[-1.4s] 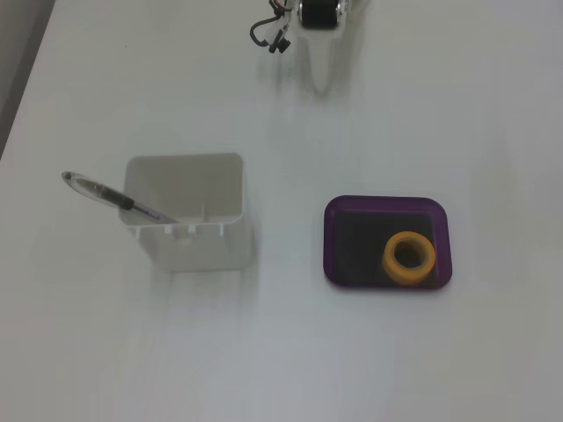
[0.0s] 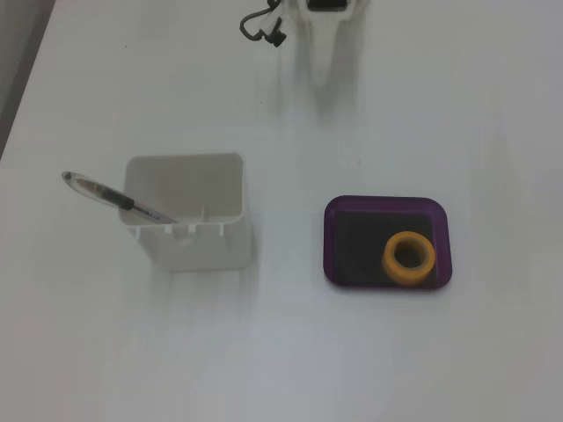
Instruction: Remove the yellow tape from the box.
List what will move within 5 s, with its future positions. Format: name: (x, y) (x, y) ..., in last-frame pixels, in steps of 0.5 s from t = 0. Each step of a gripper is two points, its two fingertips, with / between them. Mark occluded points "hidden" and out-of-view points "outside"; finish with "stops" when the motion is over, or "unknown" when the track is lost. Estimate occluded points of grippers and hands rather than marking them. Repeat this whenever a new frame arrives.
yellow tape roll: (409, 258) (409, 258) (409, 258) (409, 258) (409, 258) (407, 258) (406, 250) (403, 215) (382, 156) (357, 141) (344, 151)
white robot gripper: (321, 84)/(321, 77) (354, 89)/(352, 82) (385, 123)/(381, 111) (403, 194)/(396, 170) (403, 239)/(397, 208) (402, 252)/(399, 228) (405, 246)/(402, 229) (402, 209)/(399, 194) (381, 149)/(380, 135) (358, 132)/(356, 118) (348, 115)/(346, 100)

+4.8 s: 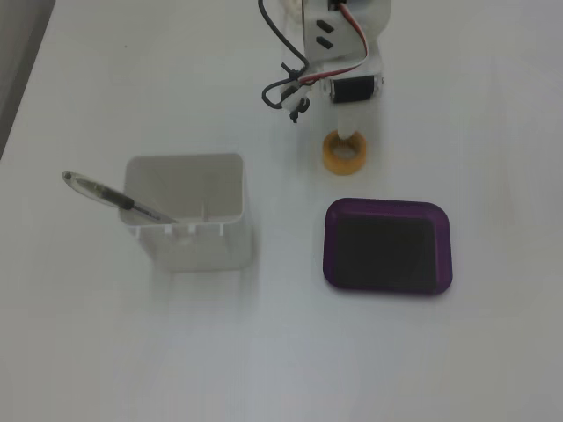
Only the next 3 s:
white robot gripper: (346, 139)/(344, 126) (352, 78)/(349, 62) (339, 70)/(338, 51) (319, 93)/(320, 74) (319, 99)/(320, 88) (318, 91)/(319, 86) (318, 91)/(319, 86)

